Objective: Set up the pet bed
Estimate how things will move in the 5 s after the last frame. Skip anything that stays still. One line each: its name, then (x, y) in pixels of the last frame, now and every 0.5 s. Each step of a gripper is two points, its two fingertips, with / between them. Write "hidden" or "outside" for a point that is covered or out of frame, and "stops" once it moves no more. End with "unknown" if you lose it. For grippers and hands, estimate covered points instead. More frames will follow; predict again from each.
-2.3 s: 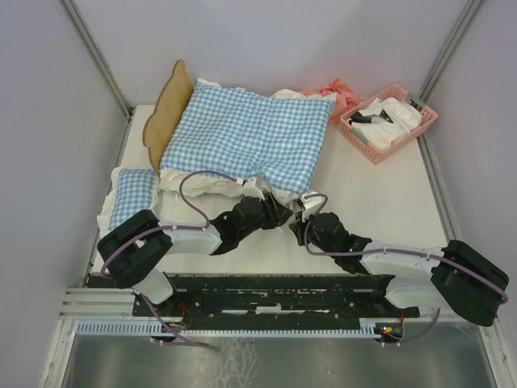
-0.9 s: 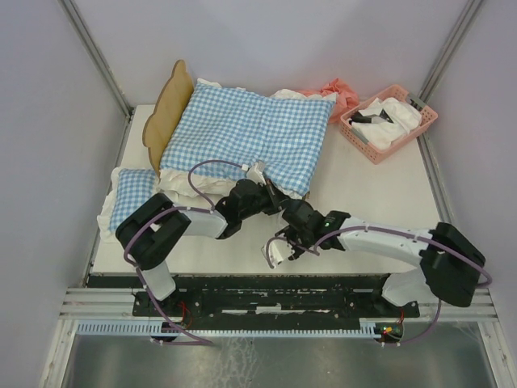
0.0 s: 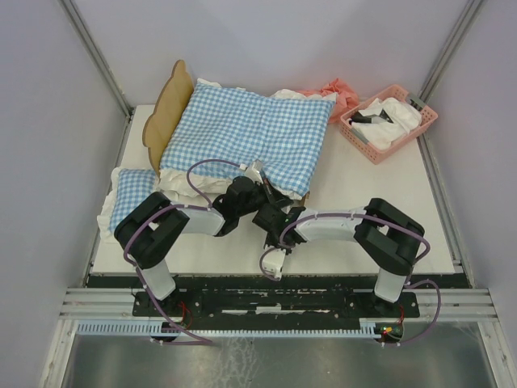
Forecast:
robot's left gripper: (292, 201)/(292, 201) (291, 200)/(291, 200) (291, 200)/(291, 200) (291, 200)/(291, 200) (290, 199)/(290, 199) (288, 200)/(288, 200) (285, 200)/(285, 200) (277, 212)/(277, 212) (279, 217)/(279, 217) (282, 220)/(282, 220) (281, 210)/(284, 211)
robot's right gripper: (281, 227)/(276, 225) (284, 229)/(284, 229) (291, 228)/(291, 228) (280, 227)/(275, 222) (283, 225)/(275, 222) (278, 228)/(278, 228) (289, 225)/(289, 225) (291, 215)/(291, 215) (304, 206)/(304, 206) (301, 202)/(301, 202) (300, 204)/(300, 204)

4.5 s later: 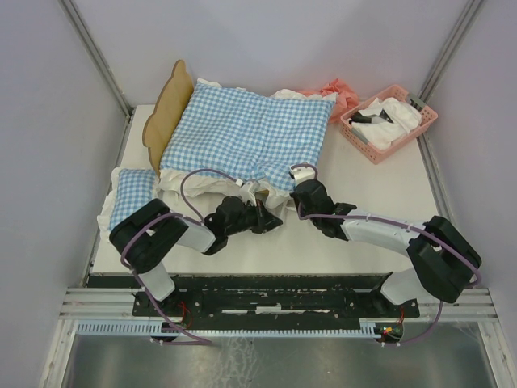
robot's left gripper: (281, 221)/(282, 221) (281, 208)/(285, 210) (287, 205)/(291, 207) (292, 200)/(296, 203) (295, 197)/(295, 197) (288, 205)/(288, 205) (290, 206)/(290, 206) (289, 208)/(289, 208) (286, 210)/(287, 211) (277, 206)/(279, 206) (279, 205)/(282, 206)
robot's right gripper: (301, 202)/(301, 202) (299, 204)/(299, 204) (300, 204)/(300, 204) (300, 204)/(300, 204) (300, 205)/(300, 205) (292, 206)/(292, 206) (287, 200)/(287, 200) (288, 201)/(288, 201) (287, 203)/(287, 203) stops

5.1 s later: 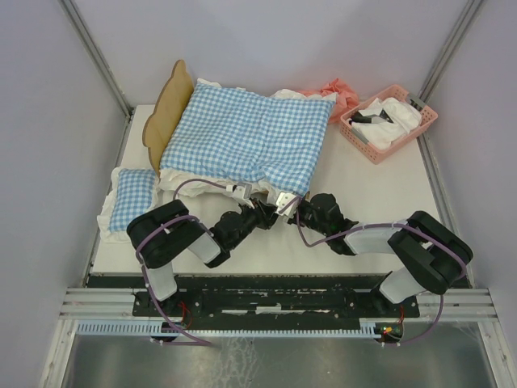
robot's left gripper: (279, 205)/(282, 206) (281, 202)/(285, 203) (281, 203)/(285, 204) (283, 203)/(286, 204) (286, 202)/(286, 202) (281, 202)/(281, 202) (280, 201)/(280, 201) (280, 200)/(280, 200) (277, 199)/(277, 199) (271, 200)/(271, 200) (270, 201)/(270, 201)
robot's right gripper: (285, 205)/(285, 205) (284, 206)/(284, 206) (284, 207)/(284, 207) (285, 207)/(285, 207) (285, 207)/(285, 207) (286, 212)/(290, 206) (282, 218)/(287, 216) (275, 216)/(282, 215) (290, 213)/(290, 213) (307, 212)/(307, 212) (311, 210)/(311, 210)

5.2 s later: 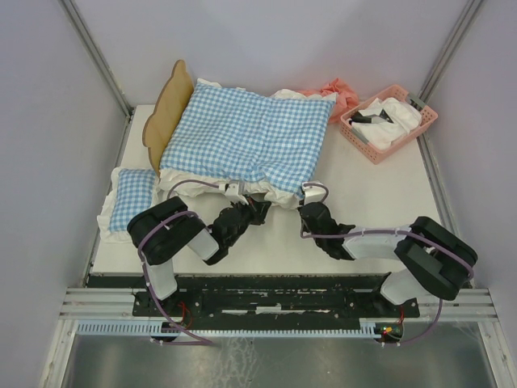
wooden pet bed with blue gingham mattress: (241, 138) (241, 138) (243, 140) (249, 143) (252, 146) stops
robot's left gripper: (270, 201)/(270, 201) (269, 199)/(269, 199) (269, 199)/(269, 199) (268, 201)/(268, 201) (277, 205)/(281, 208) (283, 212)/(289, 217) (283, 211)/(291, 217) (289, 209)/(294, 212) (290, 210)/(290, 210) stops
robot's right gripper: (303, 212)/(308, 212) (298, 212)/(310, 209) (302, 208)/(302, 208) (318, 213)/(318, 213) (316, 217)/(316, 217) (315, 217)/(315, 217) (314, 218)/(314, 218) (313, 219)/(313, 219) (313, 218)/(313, 218) (313, 220)/(315, 220) (309, 221)/(314, 221)

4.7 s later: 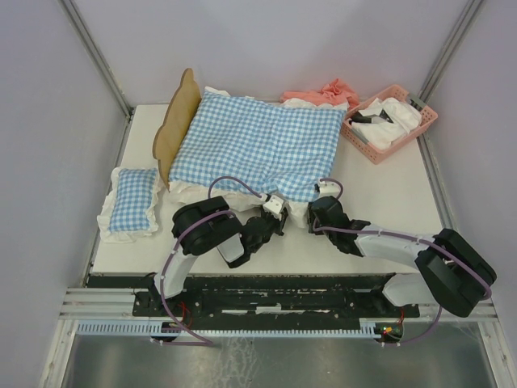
robot's left gripper: (290, 210)/(290, 210) (290, 210)/(290, 210) (291, 210)/(291, 210) (290, 210)/(290, 210) (290, 210)/(290, 210) (289, 212)/(289, 212) (282, 216)/(282, 216) (280, 217)/(280, 217) (277, 220)/(277, 220) (273, 219)/(273, 219) (271, 219)/(271, 219)
robot's right gripper: (309, 220)/(315, 220) (310, 221)/(317, 220) (310, 228)/(316, 227) (296, 225)/(304, 225) (295, 219)/(302, 219) (307, 217)/(307, 217) (321, 212)/(321, 212) (328, 209)/(328, 209) (334, 208)/(334, 208) (340, 203)/(340, 203) (337, 203)/(337, 203)

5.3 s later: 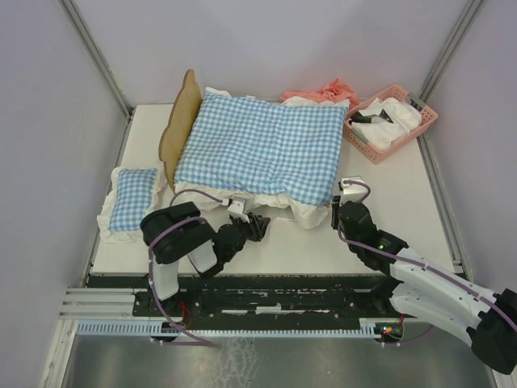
wooden pet bed with blue gingham mattress: (255, 150) (255, 150) (255, 150) (255, 150) (255, 150) (255, 150) (255, 150) (249, 156) (246, 158) (245, 154) (246, 147)
robot's left gripper: (263, 216)/(269, 218) (241, 194)/(258, 196) (230, 184)/(247, 186) (247, 201)/(253, 202) (237, 197)/(237, 197) (219, 174)/(239, 174) (228, 179)/(248, 181) (191, 187)/(211, 180) (137, 167)/(156, 151) (138, 142)/(148, 134) (144, 117)/(154, 112)
robot's right gripper: (333, 207)/(341, 206) (330, 192)/(352, 192) (319, 187)/(336, 188) (316, 198)/(330, 200) (320, 196)/(330, 197) (340, 174)/(360, 179) (332, 195)/(339, 197) (305, 219)/(313, 220) (314, 205)/(335, 205) (324, 194)/(346, 195) (334, 167)/(354, 172)

